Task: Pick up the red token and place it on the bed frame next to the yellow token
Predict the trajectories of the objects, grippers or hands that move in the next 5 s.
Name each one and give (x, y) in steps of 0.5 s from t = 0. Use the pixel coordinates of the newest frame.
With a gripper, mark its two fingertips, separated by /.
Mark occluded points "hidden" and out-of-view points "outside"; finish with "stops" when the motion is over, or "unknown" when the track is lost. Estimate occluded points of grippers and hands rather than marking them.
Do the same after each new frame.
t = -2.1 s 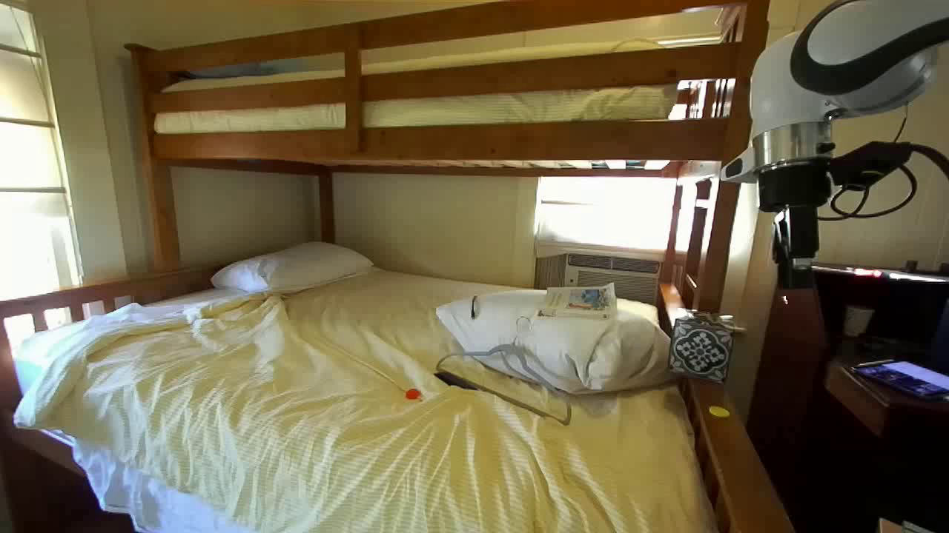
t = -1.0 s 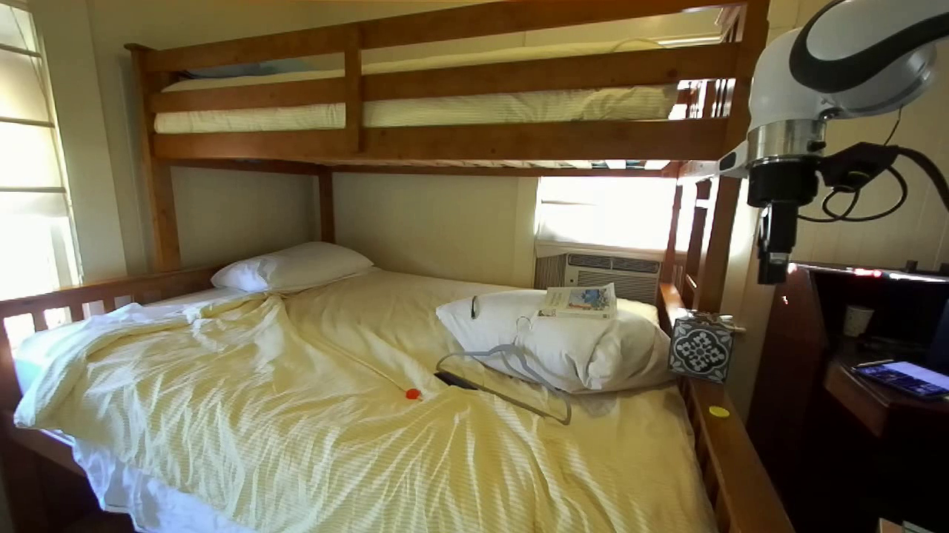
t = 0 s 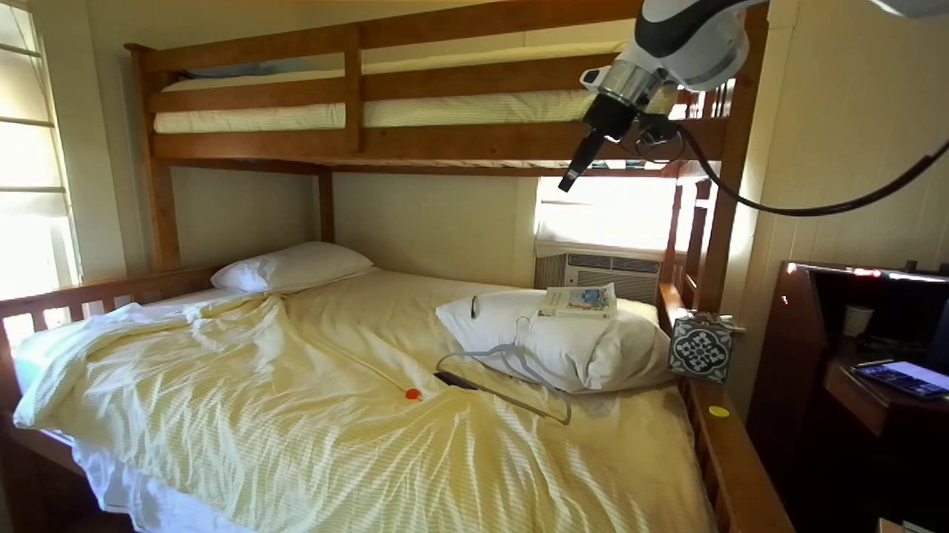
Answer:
gripper: (566, 188)/(565, 192) (538, 194)/(532, 195) (535, 193)/(525, 193) (495, 234)/(475, 237) (501, 291)/(482, 295) (506, 298)/(486, 305) (458, 293)/(436, 303) (422, 311)/(401, 327) (427, 321)/(405, 338) (423, 332)/(402, 351) (426, 358)/(405, 379)

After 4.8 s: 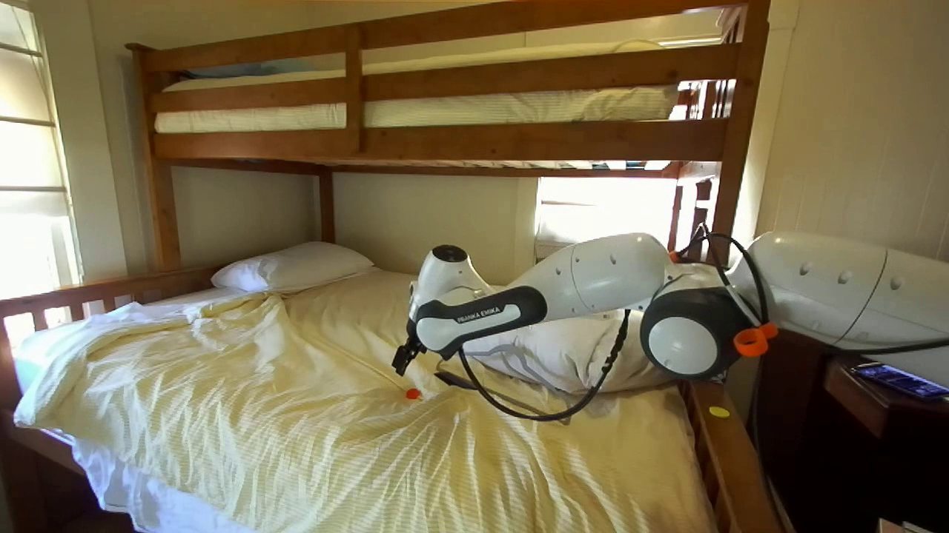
red token: (412, 394) (412, 394) (412, 394) (412, 394) (412, 395) (411, 396) (411, 397) (411, 397) (400, 373) (410, 376) (399, 384)
gripper: (422, 351)/(402, 371) (431, 366)/(411, 387) (429, 367)/(410, 388) (423, 363)/(404, 384) (421, 375)/(402, 395) (425, 382)/(409, 399) (418, 389)/(409, 398) (416, 391)/(409, 398) (405, 368)/(399, 375) (417, 370)/(410, 377) (404, 380)/(395, 385)

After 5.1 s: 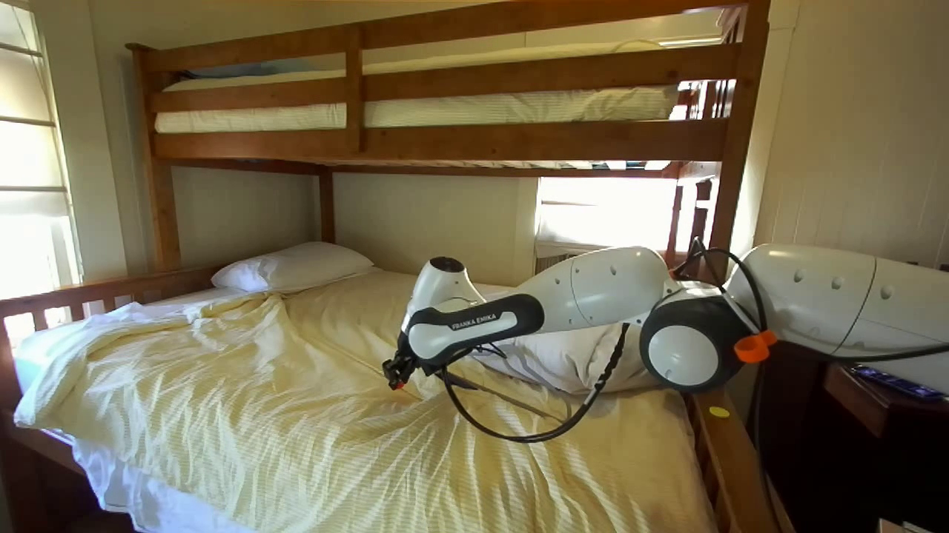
red token: (397, 385) (404, 379) (406, 375) (407, 369) (417, 358) (444, 366) (479, 361) (497, 358) (523, 338) (565, 335) (592, 341)
gripper: (404, 380)/(394, 386) (411, 374)/(400, 380) (412, 370)/(402, 376) (411, 366)/(401, 372) (420, 352)/(410, 358) (449, 356)/(439, 362) (490, 357)/(478, 360) (511, 356)/(498, 358) (529, 336)/(517, 338) (577, 331)/(564, 334) (604, 343)/(590, 344)

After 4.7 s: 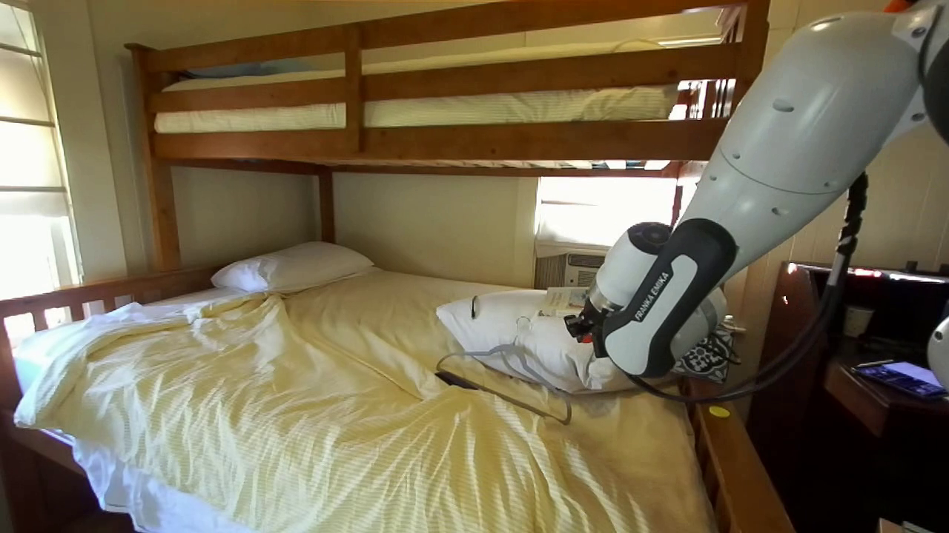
red token: (584, 338) (598, 344) (617, 352) (624, 352) (628, 350) (649, 359) (667, 371) (683, 382) (704, 391) (718, 397) (718, 397)
gripper: (592, 336)/(578, 338) (605, 342)/(591, 344) (618, 350)/(603, 351) (628, 351)/(614, 349) (632, 350)/(618, 347) (657, 359)/(643, 356) (672, 371)/(657, 366) (687, 384)/(672, 378) (712, 393)/(695, 386) (729, 399)/(704, 388) (735, 384)/(688, 366)

